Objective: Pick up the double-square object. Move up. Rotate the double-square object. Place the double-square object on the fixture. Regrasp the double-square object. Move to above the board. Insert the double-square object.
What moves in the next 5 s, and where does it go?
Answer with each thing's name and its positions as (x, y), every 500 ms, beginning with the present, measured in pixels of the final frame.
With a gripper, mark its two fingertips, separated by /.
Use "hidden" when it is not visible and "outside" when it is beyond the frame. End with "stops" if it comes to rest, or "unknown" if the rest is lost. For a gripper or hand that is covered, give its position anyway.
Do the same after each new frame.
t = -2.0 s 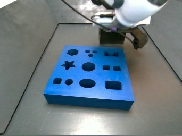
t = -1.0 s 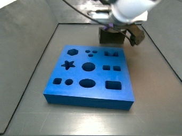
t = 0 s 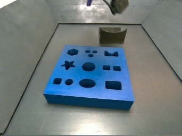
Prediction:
purple double-square peg: (90, 1) hidden hidden (76, 1) (76, 2) (75, 2) (75, 2) (75, 2) (75, 2) (75, 2) (75, 6)

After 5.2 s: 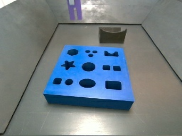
purple double-square peg: (75, 8) (76, 17) (76, 25) (77, 30) stops
gripper: (73, 5)/(73, 2) (74, 17)/(74, 14) (75, 27)/(75, 24) (75, 32)/(76, 25) (75, 25)/(76, 18) (75, 18)/(74, 11) (78, 18)/(70, 12) (81, 17)/(68, 13) (83, 16)/(66, 14) (83, 15)/(65, 15) (83, 22)/(65, 22)

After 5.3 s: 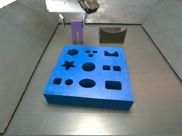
purple double-square peg: (77, 30) (77, 21) (78, 12) (79, 5) (80, 1) hidden hidden hidden hidden (99, 2) (110, 7)
gripper: (83, 28)/(66, 27) (80, 29)/(72, 29) (82, 15)/(74, 16) (84, 1)/(76, 1) outside outside outside outside outside outside (120, 5)/(104, 5)

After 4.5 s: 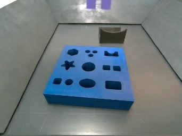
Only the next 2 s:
purple double-square peg: (99, 2) (110, 7) (115, 21) (117, 35) (115, 47)
gripper: outside (120, 5)/(104, 5) (124, 22)/(109, 23) (124, 39)/(110, 40) (123, 54)/(109, 54)

